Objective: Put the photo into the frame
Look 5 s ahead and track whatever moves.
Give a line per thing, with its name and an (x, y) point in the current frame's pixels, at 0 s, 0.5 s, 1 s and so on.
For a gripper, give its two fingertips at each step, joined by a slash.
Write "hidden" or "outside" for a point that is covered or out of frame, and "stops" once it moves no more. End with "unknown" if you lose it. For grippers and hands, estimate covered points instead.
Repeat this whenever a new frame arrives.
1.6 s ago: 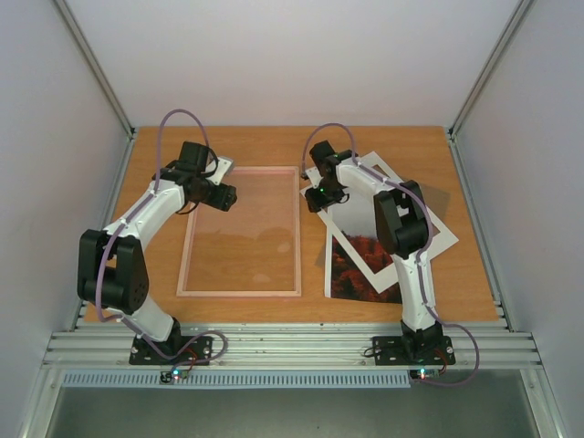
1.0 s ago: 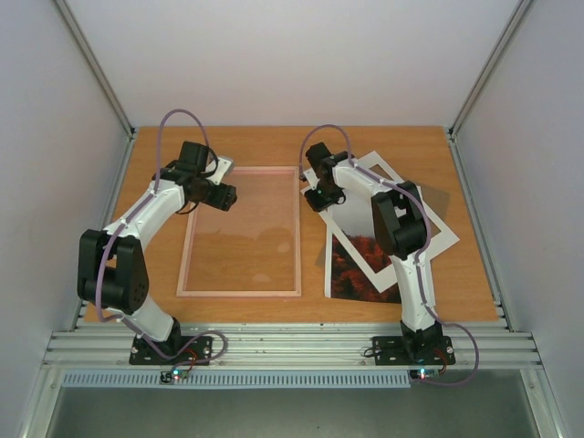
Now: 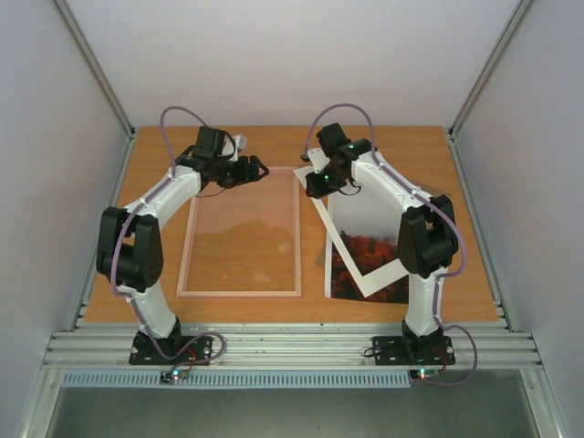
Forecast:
white mat border: (368, 213) (360, 218) (352, 224) (331, 229) (302, 233) (275, 237) (269, 229) (252, 228) (244, 226) stops
robot's left gripper: (250, 175)/(269, 170) (278, 177)/(294, 170) (297, 179)/(302, 177) (274, 185)/(274, 185) (242, 183)/(242, 183) (234, 178)/(234, 178) (228, 167)/(228, 167) (221, 170)/(221, 170) (214, 168)/(214, 168) stops
robot's right gripper: (308, 195)/(311, 191) (306, 197)/(310, 193) (304, 199)/(309, 194) (300, 209)/(314, 188) (312, 204)/(326, 186) (320, 207)/(335, 195) (324, 202)/(339, 193) (324, 202)/(339, 194) stops

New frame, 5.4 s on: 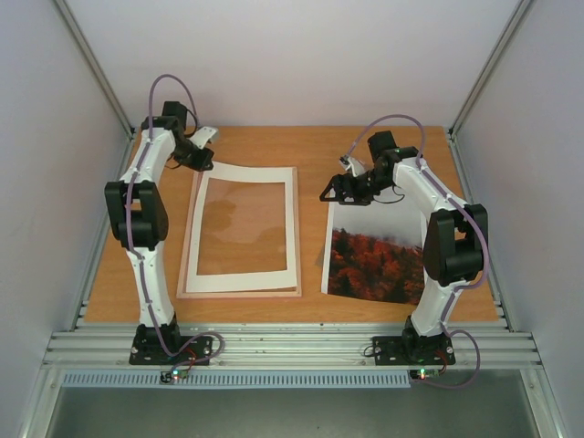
white mat border: (244, 225) (244, 228) (245, 232) (247, 236) stops
robot's left gripper: (213, 166)/(213, 166) (219, 170)/(219, 170) (213, 173)/(222, 178) (192, 162)/(217, 176) (208, 162)/(233, 175) (290, 184)/(306, 200) (310, 253)/(304, 277) (331, 270)/(321, 288) (333, 277)/(323, 293) (333, 281)/(333, 281) (348, 240)/(348, 240)
robot's right gripper: (323, 204)/(337, 197) (323, 204)/(337, 197) (323, 204)/(337, 197) (323, 204)/(336, 197) (333, 208)/(347, 200) (400, 216)/(417, 214) (409, 234)/(425, 230) (406, 238)/(421, 235) (405, 239)/(420, 235) (408, 233)/(422, 226) (434, 171)/(455, 159)

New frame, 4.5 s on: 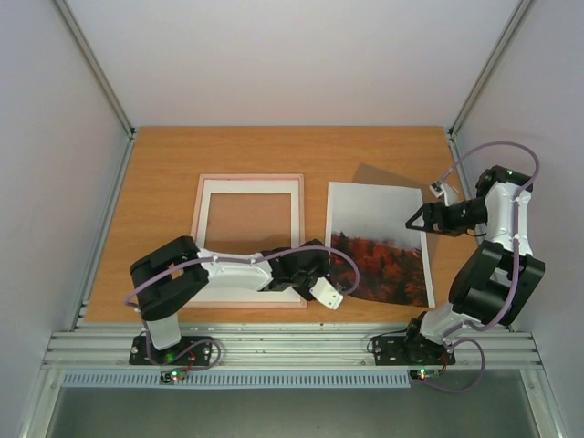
autumn forest photo: (377, 240) (386, 237) (381, 236) (342, 241) (304, 245) (293, 241) (277, 237) (259, 239) (250, 235) stops
robot's left gripper: (333, 281)/(333, 281) (349, 239)/(349, 239) (320, 240)/(320, 240) (278, 210)/(278, 210) (257, 204)/(257, 204) (248, 193)/(248, 193) (240, 189)/(240, 189) (228, 188)/(228, 188) (215, 186)/(215, 186) (212, 187)/(212, 187) (215, 194)/(215, 194)
robot's right gripper: (409, 230)/(423, 223) (437, 166)/(458, 154) (458, 146)/(481, 140) (426, 173)/(440, 172) (384, 214)/(394, 213) (358, 223)/(366, 221) (349, 231)/(356, 228) stops

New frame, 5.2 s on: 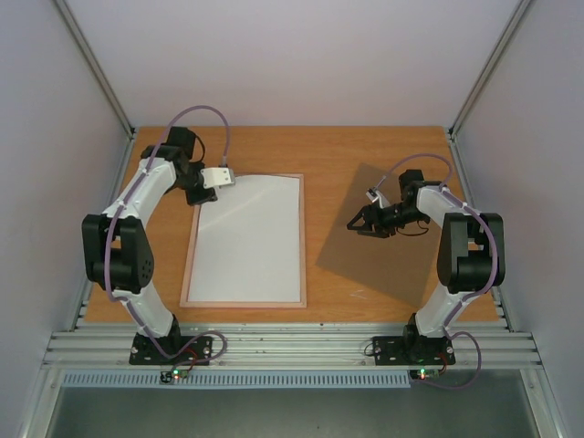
brown backing board: (387, 230) (387, 230) (387, 230) (387, 230) (387, 230) (387, 230) (387, 230) (383, 226) (380, 222) (376, 217) (342, 222)
robot's left gripper: (214, 190)/(216, 198) (203, 171)/(212, 200) (194, 152)/(213, 179) (261, 151)/(286, 171) (321, 200)/(346, 214) (320, 213)/(348, 219) (325, 220)/(351, 224) (334, 220)/(350, 221) (336, 216)/(349, 217) (331, 203)/(342, 205) (284, 224)/(300, 225)
robot's right gripper: (349, 230)/(356, 228) (349, 231)/(357, 229) (356, 229)/(366, 223) (397, 230)/(415, 227) (421, 244)/(445, 246) (423, 251)/(446, 257) (414, 250)/(434, 259) (410, 247)/(427, 257) (412, 248)/(427, 257) (398, 245)/(414, 251) (372, 240)/(385, 245)

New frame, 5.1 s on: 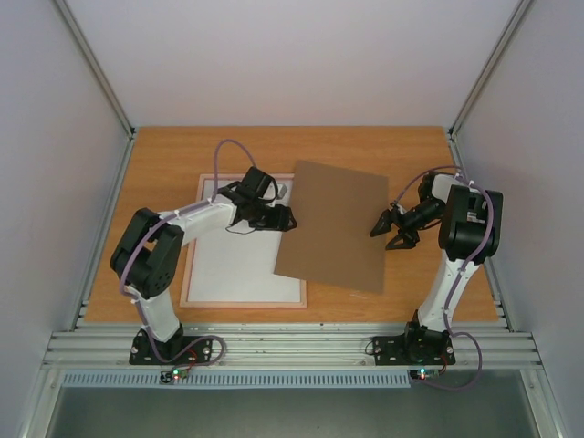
brown backing board: (335, 224) (335, 224) (337, 219) (340, 213) (341, 197) (340, 172) (318, 150) (305, 217) (318, 226) stops
robot's left gripper: (281, 223)/(297, 224) (282, 218)/(298, 218) (283, 223)/(300, 221) (293, 214)/(300, 213) (312, 194)/(318, 193) (313, 170)/(313, 170) (287, 145)/(287, 145) (262, 216)/(262, 216) (269, 225)/(269, 225) (269, 228)/(269, 228) (267, 230)/(267, 230)
robot's right gripper: (372, 239)/(385, 245) (372, 239)/(384, 245) (372, 239)/(384, 245) (372, 238)/(384, 244) (368, 229)/(378, 233) (393, 205)/(405, 209) (443, 176)/(464, 177) (438, 143)/(459, 140) (367, 178)/(373, 174) (359, 198)/(363, 197) (360, 199)/(366, 198)

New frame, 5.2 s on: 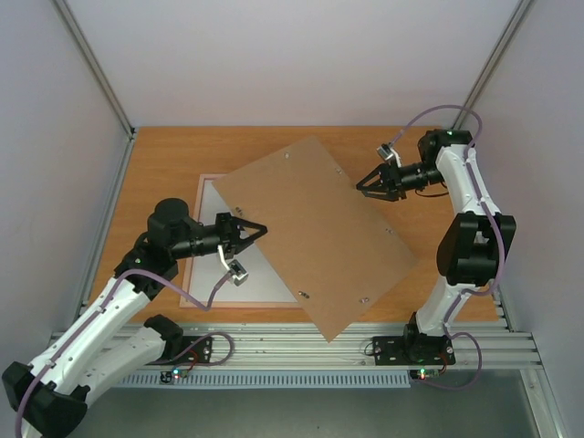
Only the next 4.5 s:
brown backing board: (316, 228) (316, 228) (316, 230) (316, 227) (313, 223) (313, 225) (306, 217) (298, 206) (290, 210) (284, 215)
robot's left gripper: (267, 229)/(267, 229) (268, 229)/(268, 229) (269, 230)/(269, 230) (268, 229)/(268, 229) (267, 226)/(267, 228) (259, 198)/(251, 220) (206, 197)/(215, 231) (163, 205)/(182, 223) (164, 223)/(177, 234) (172, 240)/(181, 250)
robot's right gripper: (358, 191)/(361, 190) (358, 191)/(360, 189) (354, 195)/(358, 194) (353, 194)/(355, 193) (354, 188)/(354, 188) (357, 192)/(357, 192) (354, 188)/(354, 188) (341, 180)/(341, 180) (327, 187)/(327, 187) (323, 191)/(323, 192)

